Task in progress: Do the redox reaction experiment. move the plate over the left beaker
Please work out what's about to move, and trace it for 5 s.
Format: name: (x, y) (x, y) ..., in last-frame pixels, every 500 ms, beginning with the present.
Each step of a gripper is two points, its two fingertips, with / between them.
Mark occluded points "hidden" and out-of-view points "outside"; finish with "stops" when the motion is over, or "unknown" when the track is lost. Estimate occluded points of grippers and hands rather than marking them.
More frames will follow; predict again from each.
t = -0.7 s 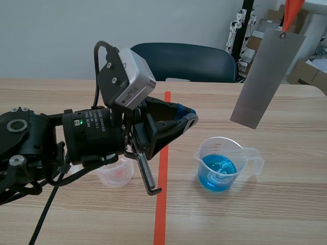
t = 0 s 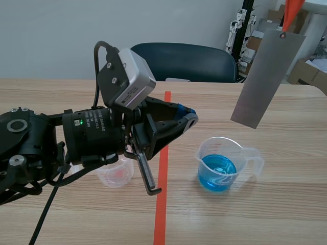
metal plate with orange ribbon: (266, 75) (266, 75) (266, 75) (266, 75) (266, 73) (249, 75) (231, 63) (206, 62) (172, 63) (136, 62) (117, 70)
left gripper: (194, 112)/(196, 118) (194, 112)/(196, 118) (194, 112)/(196, 118) (194, 112)/(196, 118) (157, 128)/(163, 148) (82, 129)/(91, 172) (27, 147)/(30, 215) outside outside outside outside

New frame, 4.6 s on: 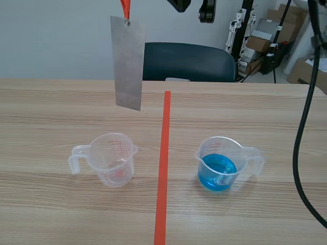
metal plate with orange ribbon: (128, 62) (114, 72) (100, 82) (86, 92) stops

